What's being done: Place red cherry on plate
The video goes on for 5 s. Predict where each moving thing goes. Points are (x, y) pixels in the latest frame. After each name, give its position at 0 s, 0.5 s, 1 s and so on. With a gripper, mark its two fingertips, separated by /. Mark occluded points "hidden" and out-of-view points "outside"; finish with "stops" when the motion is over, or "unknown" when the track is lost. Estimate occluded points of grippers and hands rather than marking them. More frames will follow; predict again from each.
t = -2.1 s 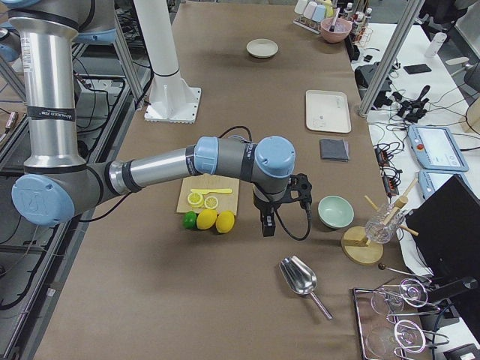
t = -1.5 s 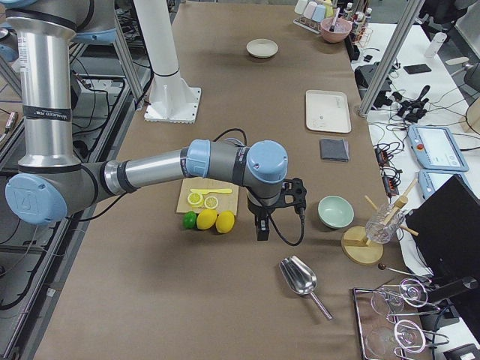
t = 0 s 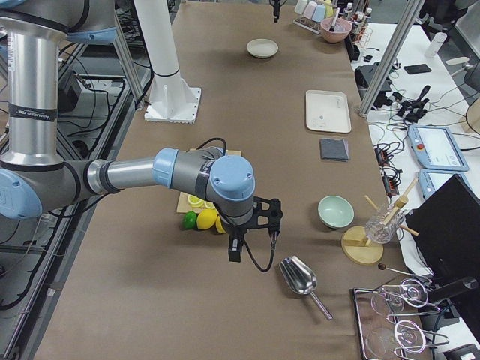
cream round plate: (262, 48) (262, 48) (262, 48) (262, 48) (262, 48) (261, 49) (261, 50) (266, 51) (270, 52) (274, 52) (261, 80)
robot's left gripper: (276, 21)/(274, 25) (272, 36)/(270, 39) (269, 37)/(267, 41) (266, 38)/(264, 41) (265, 40)/(263, 42) (264, 45)/(262, 47) (263, 47)/(262, 47) (261, 44)/(261, 44) (269, 33)/(269, 33) (274, 44)/(274, 45) (259, 73)/(259, 74)
robot's right gripper: (240, 224)/(237, 255) (238, 226)/(234, 257) (237, 227)/(233, 258) (237, 226)/(233, 257) (236, 226)/(232, 257) (235, 226)/(231, 257) (234, 226)/(230, 257) (232, 226)/(227, 256) (229, 223)/(224, 254) (223, 221)/(217, 252) (222, 221)/(216, 252)

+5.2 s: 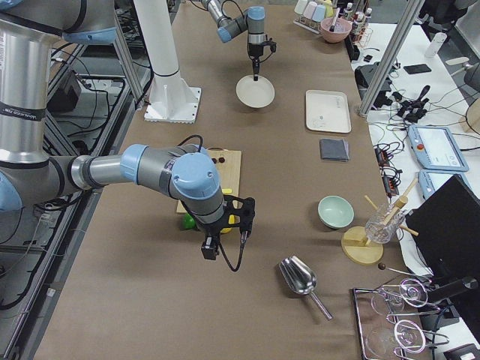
cream round plate: (255, 92) (256, 96) (258, 100) stops
robot's left gripper: (255, 81)/(255, 82) (255, 87)/(255, 87) (257, 92)/(257, 92) (258, 93)/(258, 94) (261, 80)/(263, 83) (269, 43)/(270, 45) (272, 13)/(271, 15) (273, 3)/(271, 6) stops
robot's right gripper: (222, 222)/(216, 252) (221, 222)/(215, 252) (218, 222)/(212, 252) (216, 221)/(210, 251) (216, 221)/(210, 251) (219, 214)/(214, 244) (235, 187)/(233, 215) (248, 138)/(247, 160) (244, 124)/(242, 139) (235, 132)/(232, 146) (233, 147)/(230, 160)

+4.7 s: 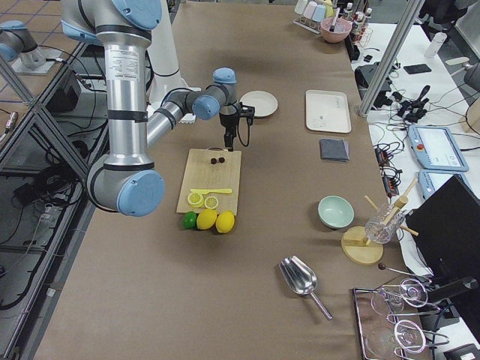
pair of dark red cherries: (217, 160) (217, 160) (219, 159) (221, 157) (222, 155) (233, 140) (251, 112) (262, 96) (266, 88) (260, 96) (256, 101)
robot's right gripper: (234, 138)/(231, 151) (232, 148)/(229, 161) (229, 150)/(226, 161) (222, 159)/(221, 163) (222, 159)/(222, 161) (234, 147)/(234, 149) (257, 112)/(256, 114) (274, 92)/(273, 93) (270, 86)/(270, 87) (263, 95)/(263, 96) (258, 104)/(258, 105)

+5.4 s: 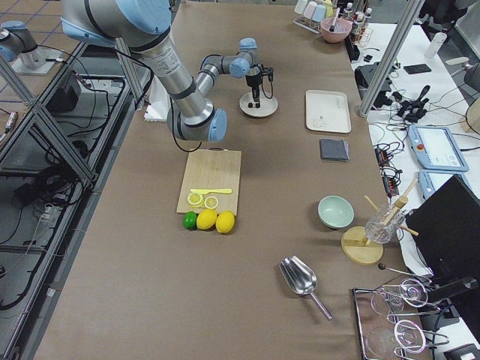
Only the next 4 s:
robot's left gripper: (272, 2)/(272, 4) (272, 2)/(272, 4) (271, 3)/(272, 5) (271, 5)/(270, 8) (270, 4)/(270, 9) (270, 4)/(270, 8) (262, 4)/(261, 8) (257, 3)/(257, 6) (258, 1)/(259, 5)
robot's right gripper: (258, 104)/(258, 106) (265, 88)/(265, 98) (274, 93)/(276, 106) (292, 132)/(300, 147) (294, 176)/(305, 196) (282, 198)/(293, 222) (254, 212)/(263, 237) (249, 214)/(256, 240) (249, 217)/(256, 243)

